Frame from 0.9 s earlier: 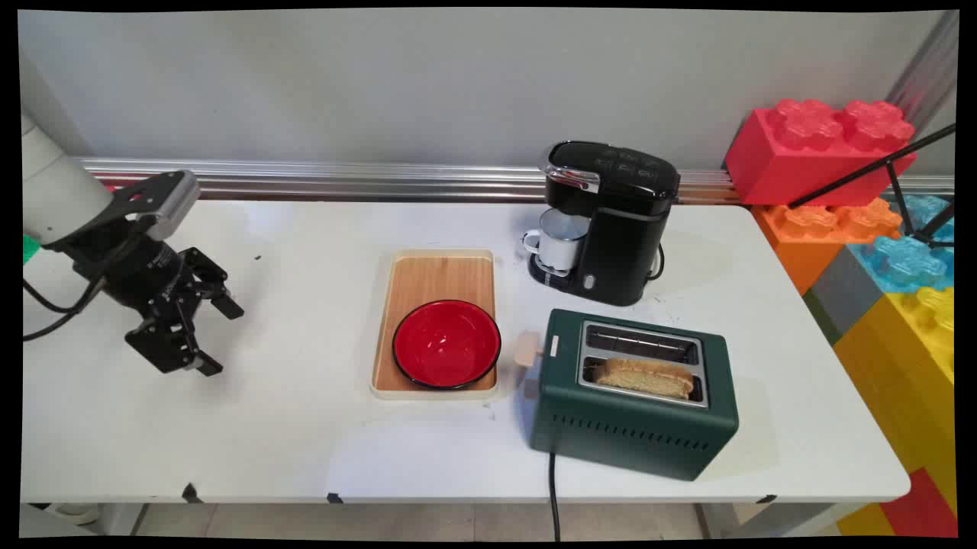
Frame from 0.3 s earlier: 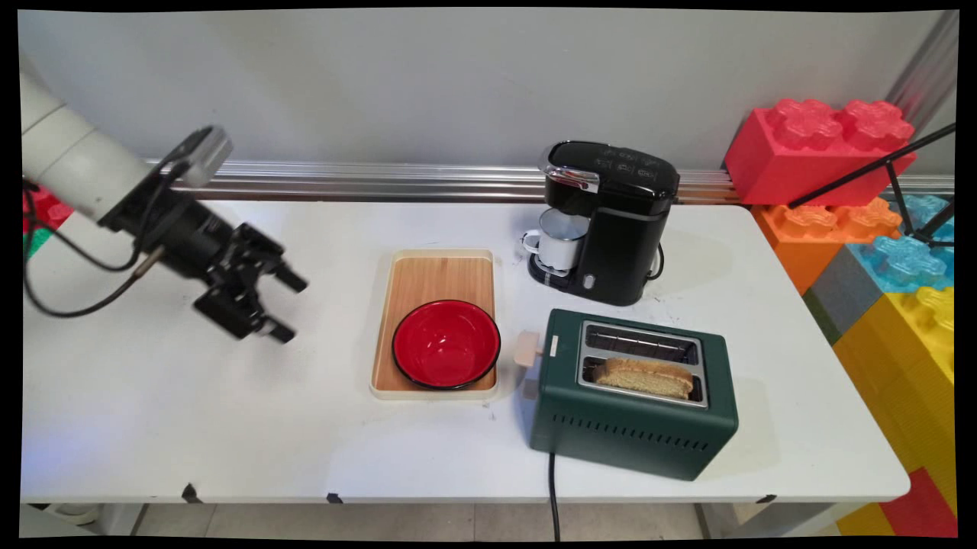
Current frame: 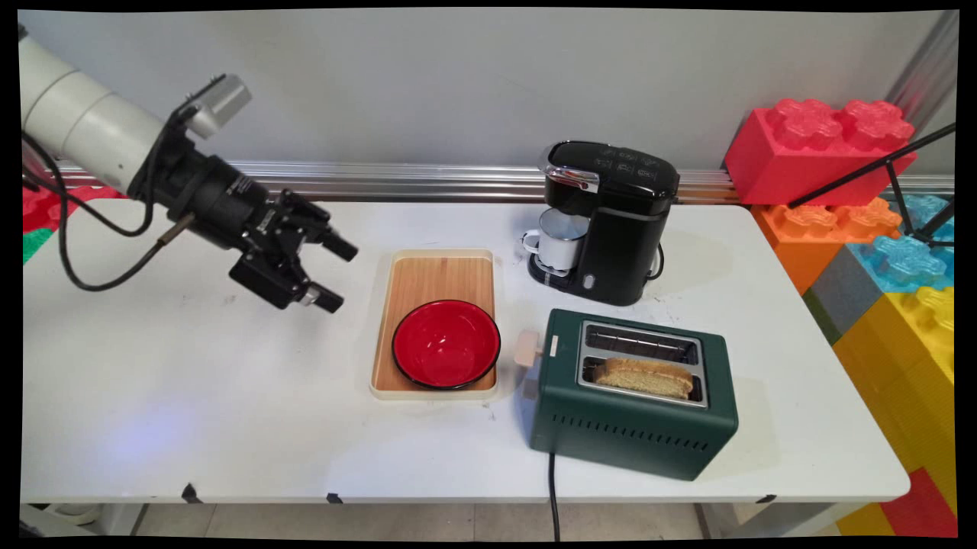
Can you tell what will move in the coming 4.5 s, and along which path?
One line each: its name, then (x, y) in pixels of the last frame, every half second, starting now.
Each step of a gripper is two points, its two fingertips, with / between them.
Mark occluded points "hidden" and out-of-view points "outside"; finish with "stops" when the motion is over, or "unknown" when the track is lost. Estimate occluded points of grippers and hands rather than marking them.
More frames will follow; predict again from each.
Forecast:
beige toaster lever: (527, 349) (527, 349) (527, 349) (527, 349) (527, 349) (527, 350) (526, 351) (525, 353) (524, 363) (524, 369)
robot gripper: (354, 255)/(339, 307) (383, 244)/(361, 300) (406, 270)/(397, 291) (422, 284)/(416, 292) (459, 296)/(453, 303) (499, 312)/(493, 320) (515, 325)/(509, 332) (531, 337)/(525, 345) (534, 349)/(528, 357) (532, 355)/(526, 363)

